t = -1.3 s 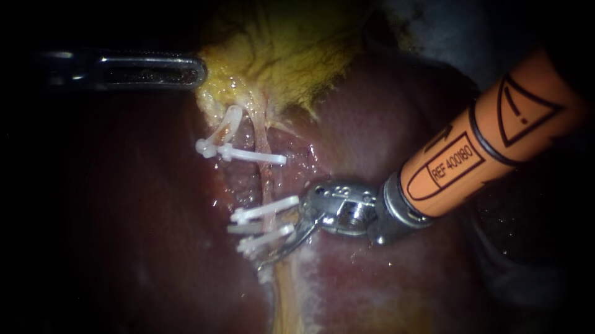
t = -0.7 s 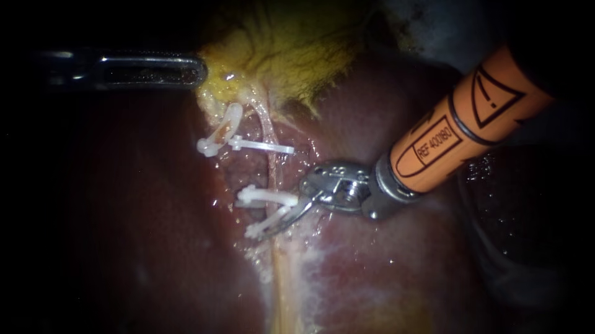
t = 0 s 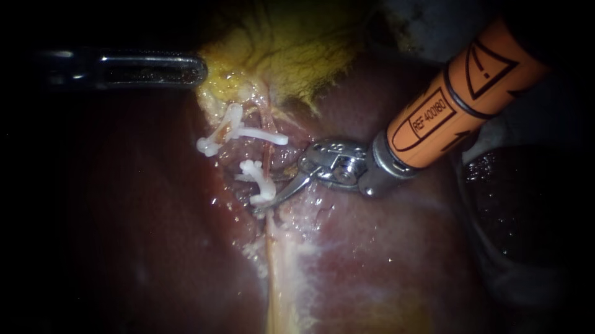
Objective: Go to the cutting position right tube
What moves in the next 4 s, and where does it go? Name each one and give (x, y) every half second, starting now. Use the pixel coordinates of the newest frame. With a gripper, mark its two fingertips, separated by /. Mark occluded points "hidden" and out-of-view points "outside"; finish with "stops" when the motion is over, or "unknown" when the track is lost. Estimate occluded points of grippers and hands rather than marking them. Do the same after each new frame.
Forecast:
white surgical clip: (258, 135) (257, 142) (256, 145) (256, 146) (256, 146) (256, 148) (254, 150) (249, 153) (245, 156)
white surgical clip: (258, 178) (258, 183) (260, 187) (261, 191) (263, 195) (264, 198) (267, 201) (261, 207) (259, 209)
white surgical clip: (262, 198) (260, 202) (261, 207) (264, 213) (267, 219) (269, 224) (271, 227) (266, 231) (265, 233)
thin pinkish tissue tube: (268, 164) (268, 168) (268, 171) (269, 173) (269, 175) (270, 177) (270, 179) (261, 184) (259, 185)
right gripper: (233, 190)/(251, 213) (237, 189)/(253, 218) (240, 186)/(256, 217) (243, 181)/(259, 211) (246, 177)/(262, 206) (243, 173)/(260, 204) (236, 171)/(255, 204) (216, 178)/(241, 210) (204, 185)/(234, 214)

